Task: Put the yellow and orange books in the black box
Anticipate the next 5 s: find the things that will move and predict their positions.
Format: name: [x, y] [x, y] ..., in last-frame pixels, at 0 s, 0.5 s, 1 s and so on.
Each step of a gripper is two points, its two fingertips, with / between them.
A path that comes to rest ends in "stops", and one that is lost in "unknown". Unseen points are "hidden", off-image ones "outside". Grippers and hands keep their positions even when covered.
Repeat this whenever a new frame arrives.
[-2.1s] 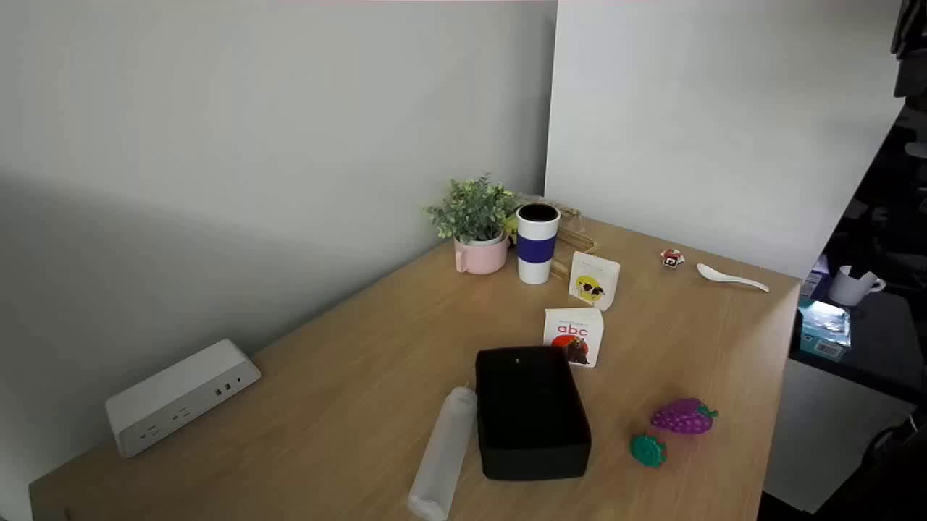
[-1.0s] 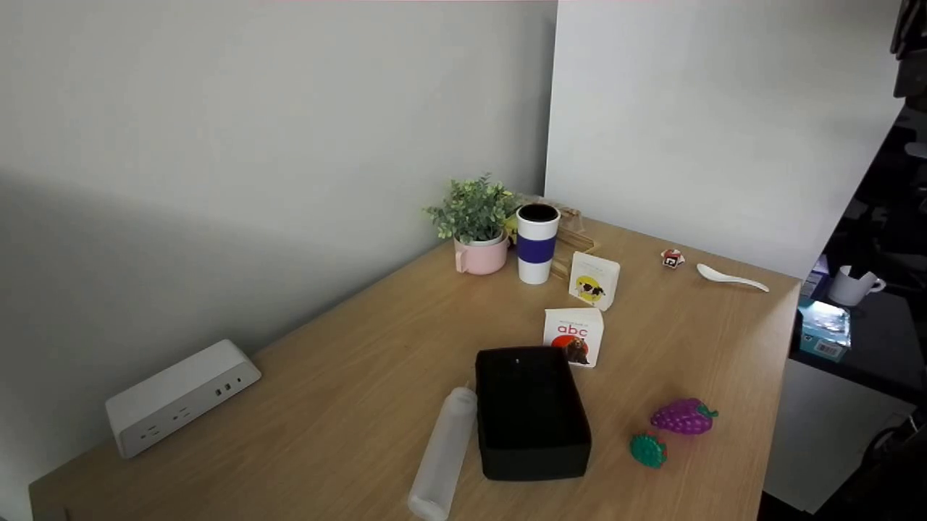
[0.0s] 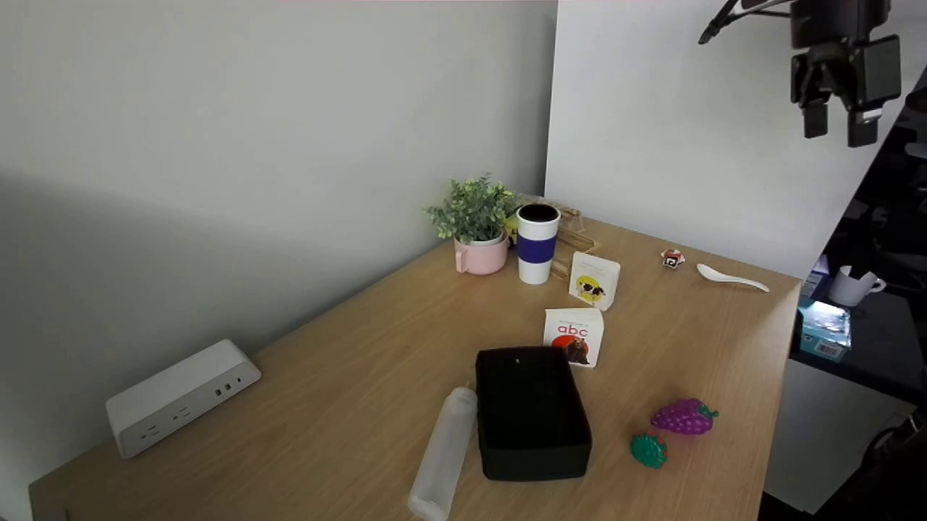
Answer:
gripper: [815, 134]/[860, 142] [815, 133]/[859, 141] [783, 151]/[818, 160] [743, 193]/[765, 202] [720, 223]/[739, 232] [718, 222]/[737, 231] [687, 213]/[695, 222] [687, 213]/[686, 229] [688, 216]/[686, 232] [675, 215]/[676, 230] [649, 231]/[654, 245]

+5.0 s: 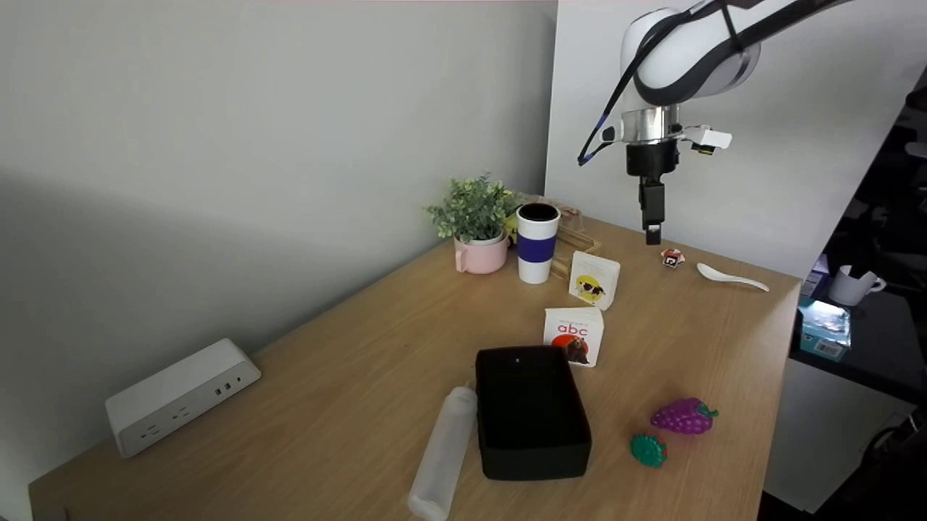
yellow cow book: [594, 281] [594, 281] [594, 281] [594, 281] [594, 281] [595, 278] [598, 276] [602, 270] [593, 265] [586, 263] [590, 243]
gripper: [649, 231]/[654, 245] [624, 246]/[625, 262] [612, 246]/[605, 266] [604, 256]/[596, 276] [600, 265]/[592, 283] [595, 273]/[592, 280] [597, 275]/[595, 278] [602, 267]/[600, 270] [596, 259]/[594, 262] [585, 262]/[583, 263] [582, 237]/[580, 239]

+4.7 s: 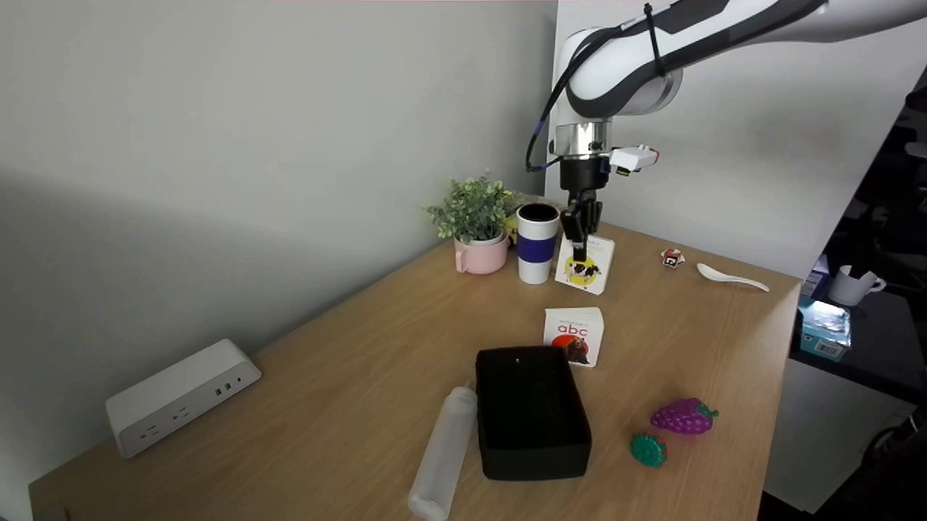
yellow cow book: [584, 263] [593, 233] [624, 232] [650, 244] [632, 278] [611, 293] [582, 295] [562, 308] [547, 327] [528, 336] [520, 342]
gripper: [584, 259]/[581, 261] [588, 227]/[586, 229] [621, 216]/[623, 218] [644, 243]/[648, 244] [625, 275]/[629, 277] [607, 291]/[611, 295] [578, 292]/[582, 296] [547, 296]/[551, 300] [542, 323]/[546, 326] [525, 333]/[529, 336] [515, 338]/[517, 342]

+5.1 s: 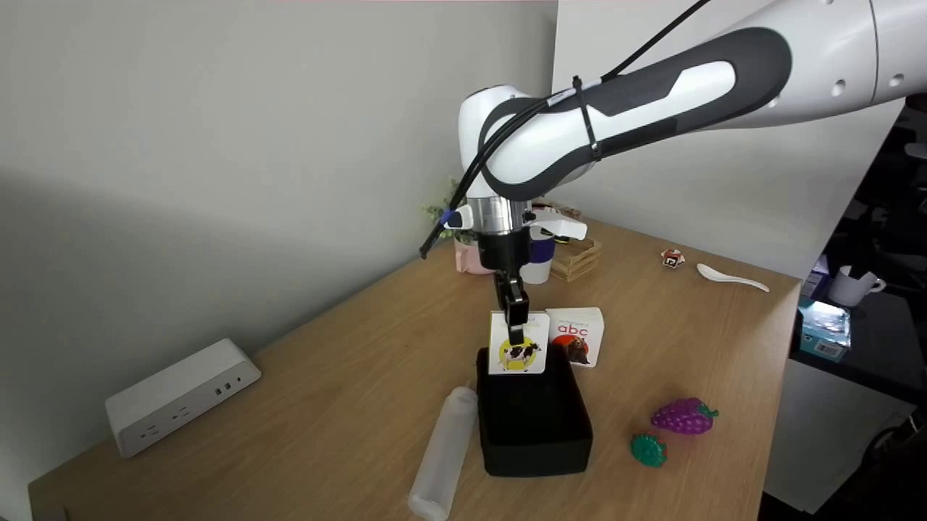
gripper: [515, 339]/[517, 343] [513, 341]/[515, 345] [510, 338]/[515, 348] [506, 324]/[516, 347] [503, 315]/[514, 341] [499, 288]/[508, 314] [505, 264]/[510, 289] [559, 267]/[573, 286] [608, 270]/[638, 279] [620, 276]/[654, 283] [614, 277]/[648, 284]

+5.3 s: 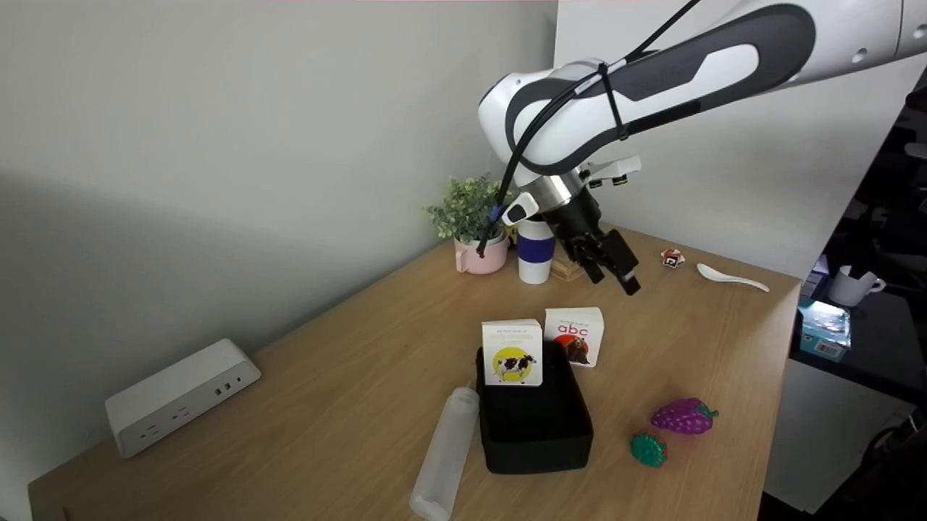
gripper: [600, 282]/[633, 291] [566, 283]/[597, 298] [528, 288]/[553, 311] [515, 283]/[537, 308] [509, 280]/[529, 307] [514, 288]/[527, 316] [517, 288]/[527, 318] [529, 290]/[536, 320] [544, 295]/[549, 326] [565, 313]/[568, 347] [576, 317]/[579, 351]

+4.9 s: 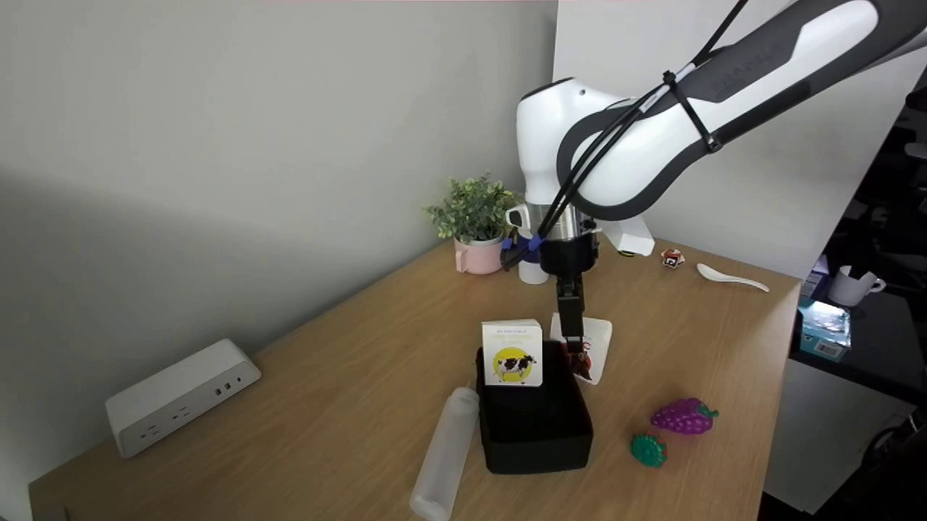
orange abc book: [578, 347] [578, 347] [578, 347] [578, 347] [578, 347] [578, 347] [578, 347] [580, 346] [581, 346] [582, 337] [585, 322]
gripper: [574, 316]/[576, 350] [589, 312]/[592, 344] [590, 308]/[595, 339] [585, 305]/[591, 336] [581, 304]/[586, 334] [577, 314]/[582, 344] [574, 321]/[577, 347] [574, 331]/[575, 342] [574, 334]/[574, 339] [575, 330]/[573, 334] [577, 308]/[574, 313]

